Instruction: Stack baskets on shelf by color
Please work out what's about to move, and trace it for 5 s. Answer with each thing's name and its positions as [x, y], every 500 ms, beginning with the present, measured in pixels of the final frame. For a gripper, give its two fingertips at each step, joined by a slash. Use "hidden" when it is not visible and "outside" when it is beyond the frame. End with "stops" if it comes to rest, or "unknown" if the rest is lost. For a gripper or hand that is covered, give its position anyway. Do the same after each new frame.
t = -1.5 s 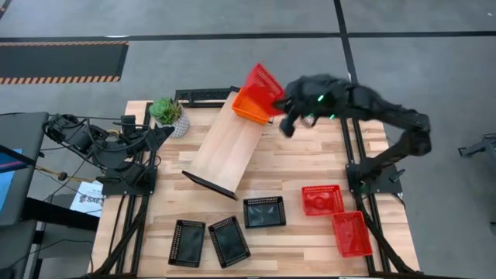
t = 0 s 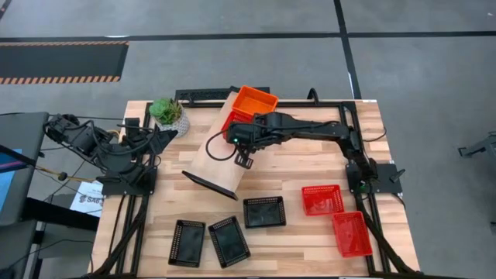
red perforated basket: [322, 200] [322, 200] [322, 200] [322, 200] [322, 200] [322, 200] [323, 198] [319, 191] [295, 169] [261, 140] [242, 125]
robot's right gripper: [244, 144]/[244, 143] [240, 146]/[241, 143] [238, 144]/[242, 135] [283, 168]/[286, 158] [322, 207]/[324, 196] [323, 220]/[323, 210] [324, 215]/[325, 208] [317, 210]/[317, 210] [305, 172]/[305, 171] [263, 140]/[263, 140] [237, 144]/[237, 143]

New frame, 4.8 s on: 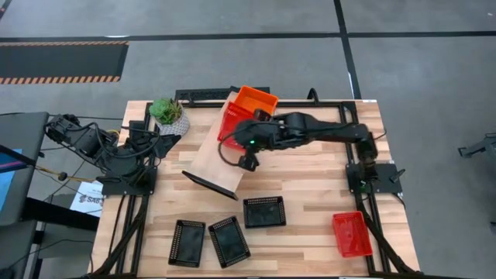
red perforated basket: [241, 122] [244, 128] [244, 127] [243, 133] stops
robot's right gripper: [240, 141]/[240, 141] [240, 145]/[240, 145] [240, 144]/[241, 143] [240, 145]/[241, 141] [239, 139]/[241, 133] [274, 140]/[278, 135] [307, 180]/[313, 176] [340, 211]/[348, 209] [334, 231]/[345, 228] [334, 239]/[345, 236] [337, 237]/[344, 235]

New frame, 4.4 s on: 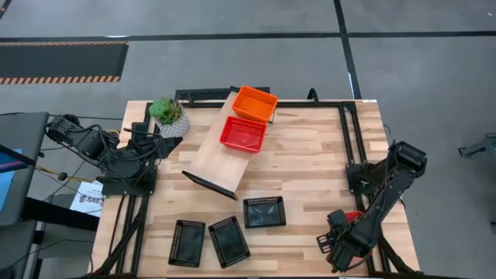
red plastic basket: [352, 234] [351, 233] [350, 232] [346, 228] [331, 210] [315, 192] [304, 178] [304, 177] [304, 177] [302, 170] [298, 160]
robot's right gripper: [335, 238]/[345, 235] [336, 238]/[345, 235] [338, 237]/[342, 235] [337, 236]/[337, 236] [317, 206]/[317, 206] [316, 186]/[316, 186] [305, 182]/[306, 181] [296, 186]/[300, 178] [298, 192]/[302, 185] [300, 189]/[300, 188] [300, 174]/[300, 174]

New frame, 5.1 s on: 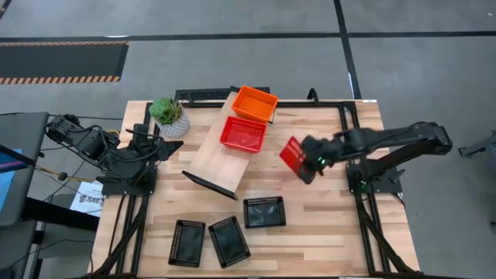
red plastic basket: [297, 158] [285, 119] [253, 113] [247, 123] [248, 129] [247, 131] stops
robot's right gripper: [299, 167]/[299, 167] [290, 131]/[290, 131] [257, 130]/[257, 130] [251, 142]/[251, 142] [252, 141]/[252, 140] [249, 143]/[250, 140] [246, 141]/[247, 136] [244, 140]/[246, 129] [267, 154]/[270, 146] [269, 162]/[272, 154] [253, 156]/[256, 150]

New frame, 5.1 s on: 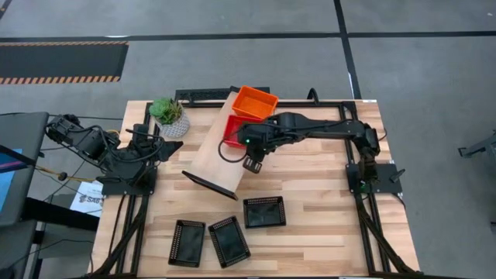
robot's left gripper: [177, 143]/[182, 142] [177, 142]/[182, 142] [176, 141]/[182, 140] [176, 141]/[182, 140] [190, 146]/[196, 148] [213, 147]/[215, 148] [220, 141]/[220, 141] [223, 135]/[223, 135] [219, 140]/[222, 142] [209, 151]/[213, 155] [209, 157]/[213, 160]
robot's right gripper: [250, 154]/[253, 148] [260, 155]/[262, 148] [263, 155]/[266, 149] [257, 150]/[260, 144] [260, 143]/[264, 137] [271, 128]/[276, 122] [268, 133]/[272, 127] [268, 135]/[272, 128] [286, 170]/[290, 160] [270, 200]/[270, 188] [281, 211]/[287, 201]

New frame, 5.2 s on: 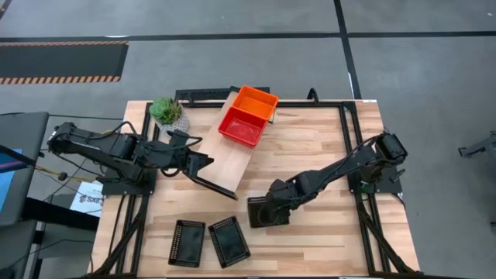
black perforated basket: [268, 212] [266, 213] [261, 215] [260, 215] [260, 218] [267, 204] [249, 177] [232, 161] [229, 161] [225, 157] [224, 157]
robot's left gripper: [208, 156]/[213, 159] [205, 156]/[210, 160] [196, 152]/[200, 157] [192, 151]/[196, 156] [189, 150]/[194, 155] [189, 150]/[194, 155] [187, 149]/[191, 155] [180, 143]/[184, 148] stops
robot's right gripper: [279, 214]/[286, 205] [274, 215]/[283, 209] [272, 212]/[282, 207] [272, 215]/[283, 210] [274, 216]/[278, 214] [285, 207]/[285, 207] [267, 167]/[268, 167] [247, 166]/[248, 166] [246, 164]/[247, 164] [239, 159]/[247, 161] [232, 165]/[242, 164]

